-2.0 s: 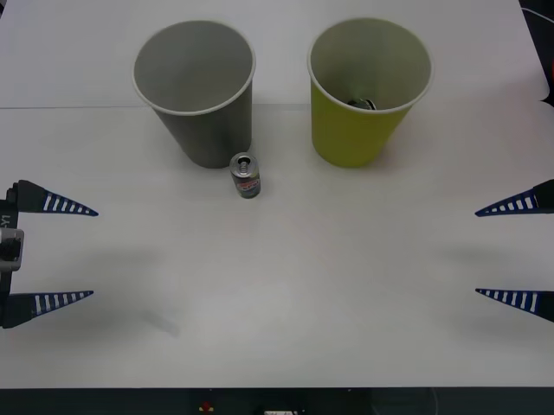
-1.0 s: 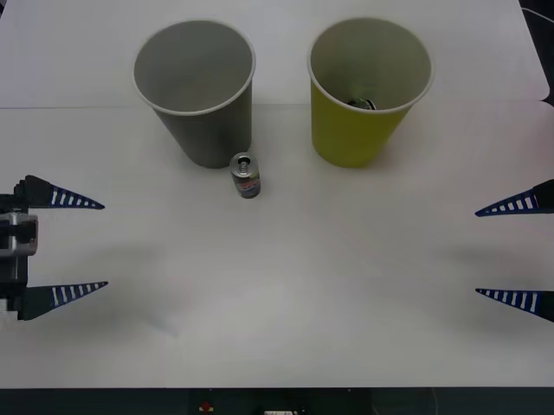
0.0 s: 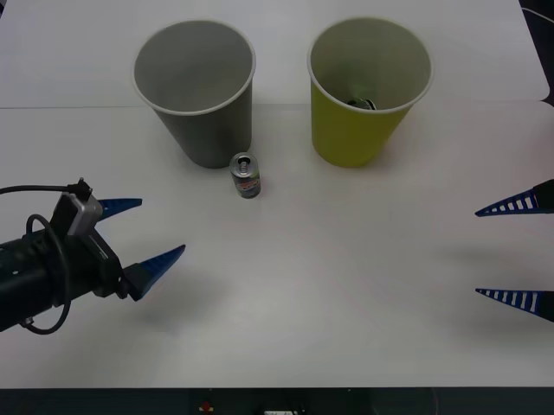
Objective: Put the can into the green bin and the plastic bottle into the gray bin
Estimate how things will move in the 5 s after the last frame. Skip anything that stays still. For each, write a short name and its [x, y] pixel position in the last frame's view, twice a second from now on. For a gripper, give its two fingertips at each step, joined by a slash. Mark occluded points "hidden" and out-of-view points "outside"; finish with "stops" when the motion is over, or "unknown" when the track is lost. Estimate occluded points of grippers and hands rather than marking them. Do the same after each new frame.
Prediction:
robot's left gripper: [180, 248]/[141, 205] [192, 232]/[142, 201] [204, 231]/[154, 207] [220, 227]/[173, 208] [242, 220]/[196, 203] [265, 203]/[219, 190] [275, 186]/[230, 174] [279, 178]/[234, 166] [264, 172]/[247, 167] [259, 171]/[257, 170] [250, 174]/[247, 173]

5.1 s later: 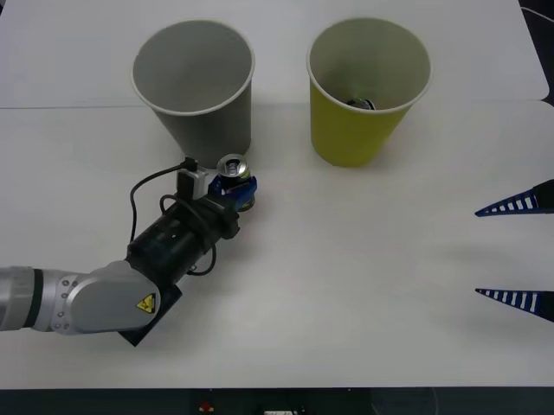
dark soda can: [236, 182] [202, 184] [191, 169] [192, 158] [206, 136] [246, 99] [286, 63] [329, 35] [360, 33] [372, 66] [377, 112]
robot's left gripper: [246, 175]/[243, 174] [213, 178]/[210, 176] [207, 164]/[205, 162] [206, 158]/[204, 157] [216, 136]/[214, 134] [238, 103]/[235, 101] [287, 58]/[284, 56] [343, 23]/[340, 22] [373, 27]/[370, 25] [382, 39]/[363, 28] [391, 43]/[343, 7]

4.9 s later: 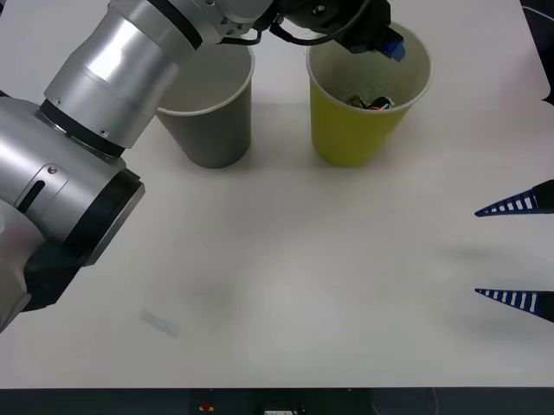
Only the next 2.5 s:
robot's left gripper: [397, 47]/[351, 15] [351, 52]/[310, 13] [287, 94]/[258, 42] [226, 168]/[205, 104] [183, 227]/[167, 159] [143, 275]/[133, 203]

